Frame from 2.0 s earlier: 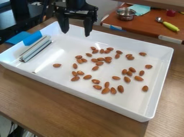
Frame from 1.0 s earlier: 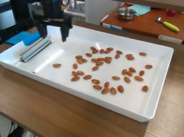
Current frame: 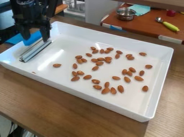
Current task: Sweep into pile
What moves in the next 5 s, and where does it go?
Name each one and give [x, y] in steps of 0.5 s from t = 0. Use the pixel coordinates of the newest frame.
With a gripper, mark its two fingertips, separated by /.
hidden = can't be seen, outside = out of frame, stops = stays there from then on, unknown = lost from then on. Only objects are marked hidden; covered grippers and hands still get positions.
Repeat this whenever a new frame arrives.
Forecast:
silver metal bar: [36, 49] [36, 49] [36, 49] [37, 50] [41, 53] [44, 59] [56, 65] [72, 72] [91, 80] [111, 89] [111, 86]
brown almonds: [107, 68] [107, 68] [107, 68] [107, 68] [107, 68] [107, 68] [108, 69] [110, 70] [114, 72] [122, 77] [126, 82]
white plastic tray: [92, 67] [92, 67] [92, 67] [92, 67] [92, 67] [92, 67] [92, 67] [93, 68] [93, 69] [93, 70] [92, 71]
black robot gripper: [27, 39]/[45, 42] [25, 40]/[44, 42] [26, 42]/[44, 45] [29, 49]/[42, 52] [33, 56]/[43, 59] [37, 61]/[47, 65] [49, 68]/[60, 72] [65, 75]/[76, 79] [85, 83]/[95, 87] [104, 92]/[117, 96] [103, 89]/[116, 93]

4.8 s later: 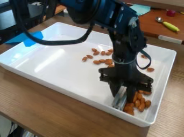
silver metal bar: [124, 94] [91, 74] [65, 56] [54, 50] [66, 53] [84, 56] [106, 63] [121, 70] [130, 77] [123, 82] [95, 73]
brown almonds: [127, 80] [125, 84] [125, 85] [125, 85] [125, 85] [126, 86] [130, 88] [136, 91] [140, 94] [141, 96] [141, 96]
white plastic tray: [93, 70] [91, 73] stops
black robot gripper: [116, 98]/[129, 102] [83, 76]/[96, 80] [57, 59]/[68, 62] [46, 53]/[55, 56] [58, 55]/[68, 58] [77, 59]/[87, 61] [99, 65]/[110, 68] [114, 72]/[125, 76] [122, 79]/[132, 84] [115, 84]/[125, 90] [86, 76]/[96, 81]

